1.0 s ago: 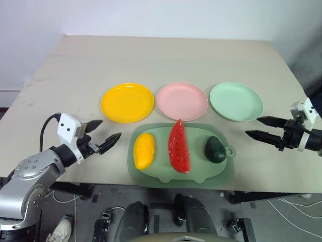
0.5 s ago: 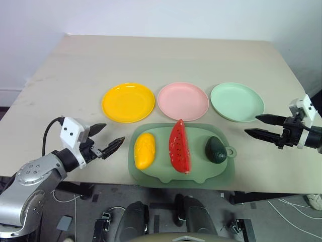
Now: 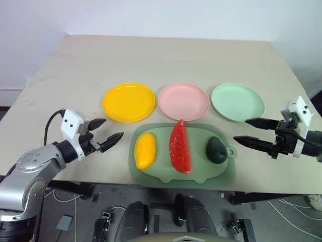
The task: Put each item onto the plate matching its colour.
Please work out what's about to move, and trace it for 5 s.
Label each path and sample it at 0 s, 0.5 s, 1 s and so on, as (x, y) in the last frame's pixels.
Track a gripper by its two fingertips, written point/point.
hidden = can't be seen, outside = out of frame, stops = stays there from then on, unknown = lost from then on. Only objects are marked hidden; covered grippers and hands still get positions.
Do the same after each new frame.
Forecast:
dark green avocado: (216, 150) (216, 150) (216, 150) (216, 150) (222, 137) (235, 104) (235, 103) (235, 104) (236, 104) hidden hidden
red watermelon slice: (180, 148) (180, 148) (180, 148) (180, 148) (180, 148) (180, 148) (180, 148) (181, 149) (183, 141) (185, 118) (186, 100)
left gripper: (107, 119)/(124, 132) (116, 119)/(132, 133) (114, 120)/(130, 134) (112, 121)/(127, 135) (110, 119)/(126, 134) (109, 115)/(126, 130) (109, 114)/(127, 129) (111, 114)/(128, 128) (113, 114)/(129, 127) (112, 113)/(129, 127) (111, 112)/(128, 127)
right gripper: (245, 121)/(233, 138) (234, 133)/(217, 148) (221, 135)/(212, 150) (208, 137)/(206, 153) (211, 126)/(211, 142) (226, 96)/(225, 110) (225, 94)/(218, 108) (208, 108)/(194, 123) (187, 124)/(176, 139) (186, 105)/(179, 118) (184, 91)/(180, 103)

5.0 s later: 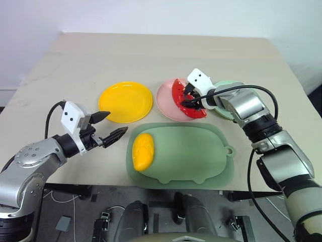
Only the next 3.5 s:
yellow mango: (144, 151) (144, 151) (144, 151) (149, 152) (148, 148) (147, 144) (118, 104) (132, 100)
left gripper: (111, 112)/(128, 127) (111, 119)/(130, 134) (131, 131)/(150, 143) (141, 140)/(160, 150) (141, 138)/(159, 148) (140, 136)/(157, 145) (112, 98)/(127, 103) (124, 91)/(141, 96)
right gripper: (184, 91)/(180, 103) (186, 63)/(176, 85) (201, 68)/(193, 95) (198, 122)/(193, 146) (198, 121)/(193, 145) (198, 120)/(192, 144) (200, 130)/(194, 151) (210, 131)/(202, 152)

